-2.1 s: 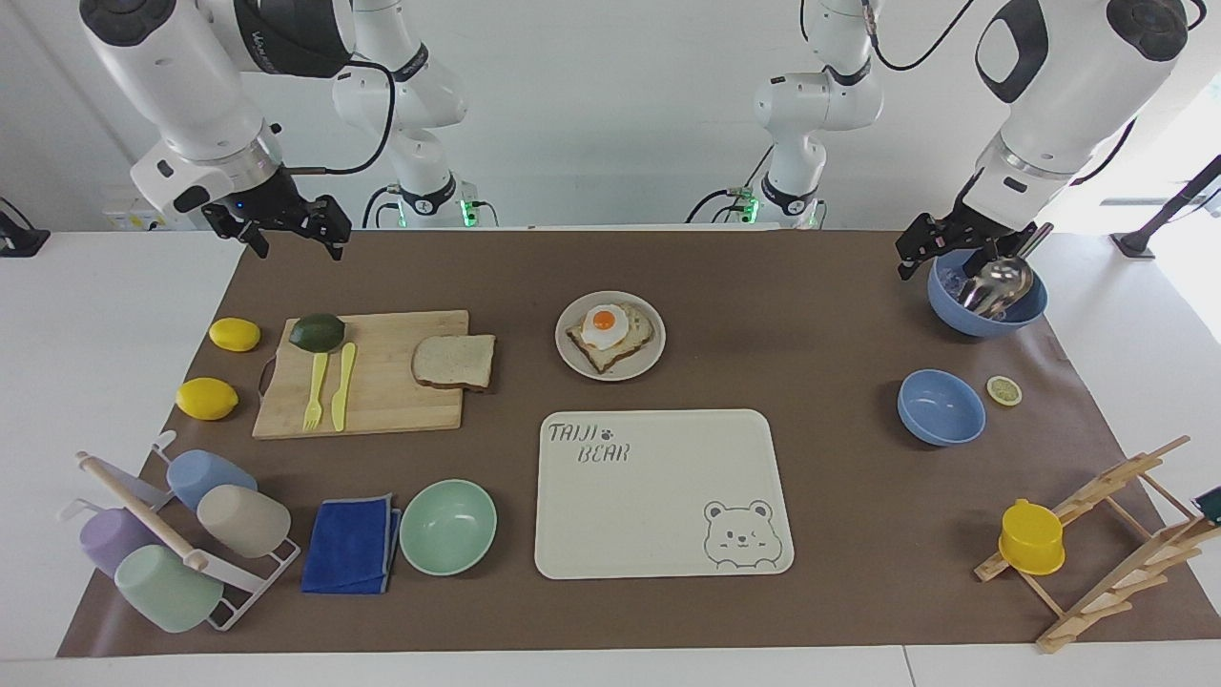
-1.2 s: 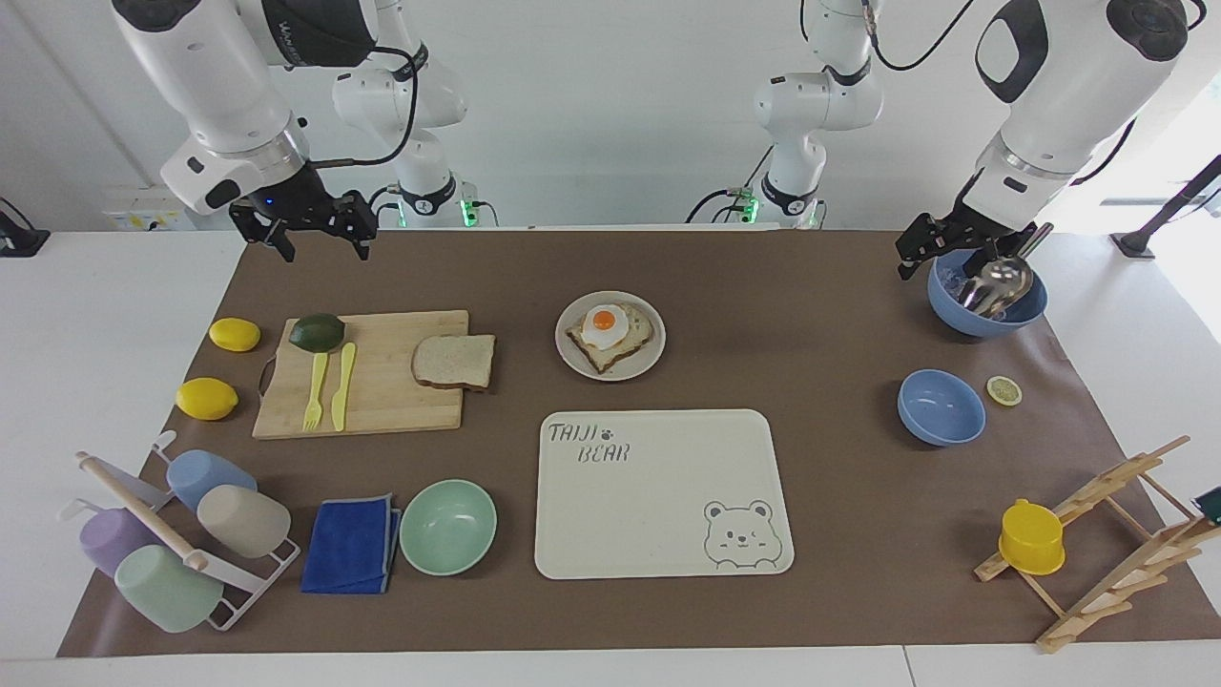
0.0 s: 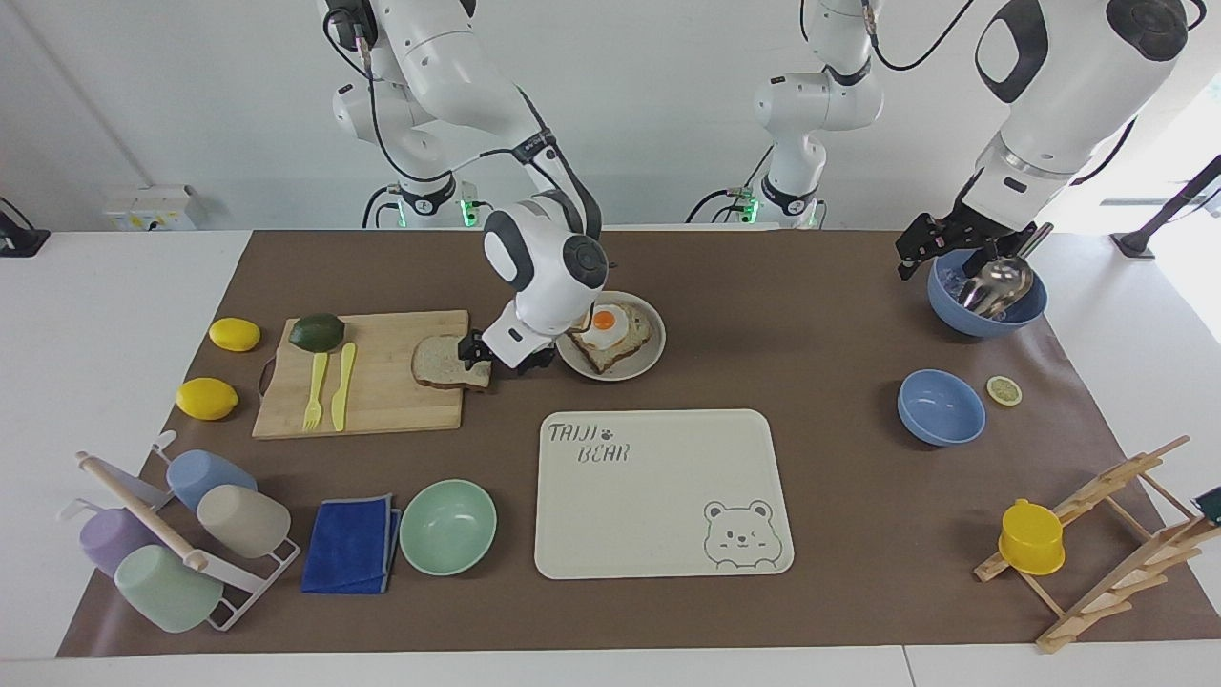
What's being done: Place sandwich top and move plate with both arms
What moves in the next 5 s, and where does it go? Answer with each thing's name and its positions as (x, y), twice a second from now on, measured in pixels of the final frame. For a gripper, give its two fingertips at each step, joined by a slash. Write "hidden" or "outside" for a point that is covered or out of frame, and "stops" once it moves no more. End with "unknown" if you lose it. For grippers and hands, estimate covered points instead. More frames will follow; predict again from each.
plain bread slice: (454, 361) (451, 361) (453, 360) (491, 353) (591, 336) (602, 336) stops
robot's left gripper: (909, 273)/(970, 270) (909, 273)/(970, 270) (909, 273)/(970, 270) (910, 273)/(971, 270) (910, 273)/(971, 270) (910, 273)/(971, 270) (909, 273)/(970, 270) (830, 285)/(889, 282) (708, 304)/(758, 303) (671, 328)/(717, 328) (652, 329)/(686, 327)
robot's right gripper: (468, 366)/(516, 371) (460, 361)/(501, 365) (465, 358)/(488, 361) (517, 340)/(523, 340) (620, 319)/(623, 319) (629, 319)/(633, 319) (619, 315)/(655, 315) (473, 323)/(534, 329) (342, 275)/(409, 278) (289, 258)/(358, 257) (265, 259)/(334, 257)

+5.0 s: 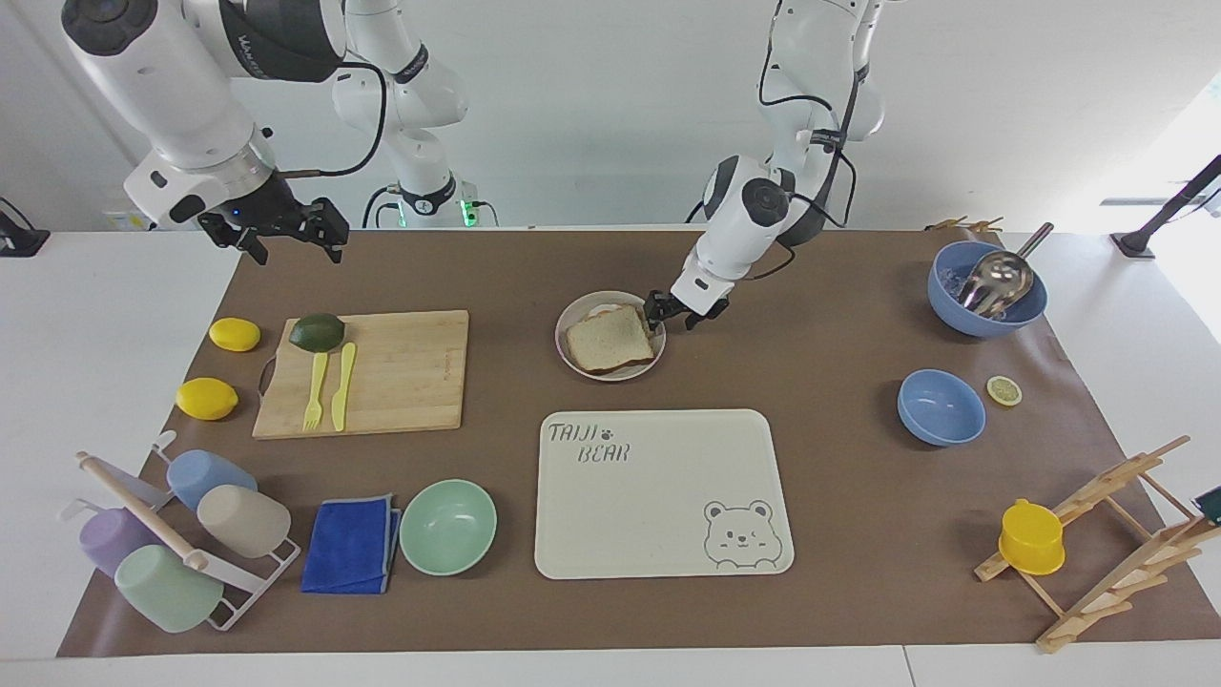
plain bread slice: (609, 340) (608, 340) (608, 341) (617, 348) (651, 397) (683, 457) (681, 480) stops
round white plate: (610, 336) (610, 336) (608, 338) (615, 342) (647, 389) (678, 448) (679, 472) stops
bread slice with fried egg: (609, 336) (608, 336) (608, 337) (615, 342) (646, 388) (676, 447) (676, 469) stops
robot's left gripper: (652, 329)/(686, 327) (652, 332)/(670, 331) (657, 330)/(658, 330) (668, 334)/(670, 334) (719, 365)/(721, 365) (745, 457)/(746, 457) (736, 464)/(738, 464) (729, 462)/(755, 463) (830, 415)/(881, 414) (905, 307)/(966, 302) (893, 269)/(952, 264)

